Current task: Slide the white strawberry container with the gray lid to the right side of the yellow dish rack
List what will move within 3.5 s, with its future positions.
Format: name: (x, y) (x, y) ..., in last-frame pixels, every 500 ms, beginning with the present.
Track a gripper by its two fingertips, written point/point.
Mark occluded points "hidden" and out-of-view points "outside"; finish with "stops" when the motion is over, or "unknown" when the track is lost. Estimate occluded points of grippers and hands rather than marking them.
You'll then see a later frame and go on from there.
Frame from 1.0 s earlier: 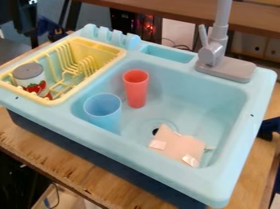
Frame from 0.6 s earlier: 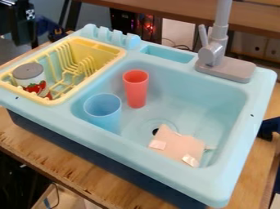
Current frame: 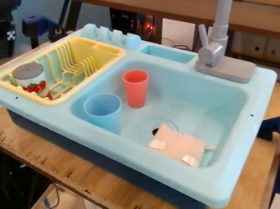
white strawberry container with gray lid: (32, 82) (33, 83) (36, 83) (40, 84) (48, 86) (53, 87) (56, 88) (57, 88)
black robot gripper: (1, 57)/(8, 55) (4, 66)/(11, 64) (10, 69)/(17, 67) (17, 73)/(23, 71) (24, 81)/(31, 78) (33, 74)/(40, 71) (23, 55)/(30, 53) (14, 44)/(21, 42)

